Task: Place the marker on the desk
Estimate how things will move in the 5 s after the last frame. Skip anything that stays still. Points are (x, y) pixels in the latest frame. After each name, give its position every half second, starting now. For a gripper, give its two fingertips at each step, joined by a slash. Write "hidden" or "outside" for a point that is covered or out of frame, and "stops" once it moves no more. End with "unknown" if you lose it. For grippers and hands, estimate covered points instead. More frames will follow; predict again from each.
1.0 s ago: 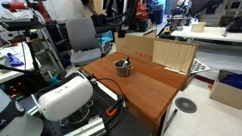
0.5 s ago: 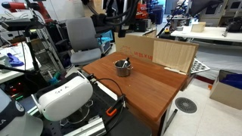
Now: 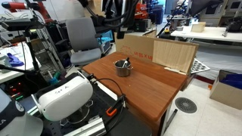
black and white marker: (125, 65) (125, 65) (125, 65) (125, 65) (125, 65) (125, 65) (125, 65) (126, 65) (126, 65) (124, 63) (120, 57)
gripper: (120, 39)/(109, 28) (118, 46)/(110, 36) (119, 53)/(112, 46) (126, 57)/(119, 53) (129, 57)/(121, 55) (131, 58)/(123, 56) (132, 61)/(124, 59) (132, 62)/(128, 61) (131, 61)/(129, 61) (128, 60)/(126, 60) (124, 55)/(122, 54)

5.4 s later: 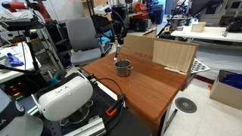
black and white marker: (118, 52) (112, 46) (109, 44) (112, 48) (114, 53) (116, 58) stops
gripper: (122, 44)/(120, 43) (116, 36)/(114, 34) (114, 40)/(113, 38) (117, 44)/(116, 43) (120, 50)/(119, 48) (122, 57)/(121, 55) (122, 59)/(121, 55) (124, 58)/(121, 52) (124, 54)/(120, 48) (121, 45)/(116, 39) (118, 41)/(113, 35)

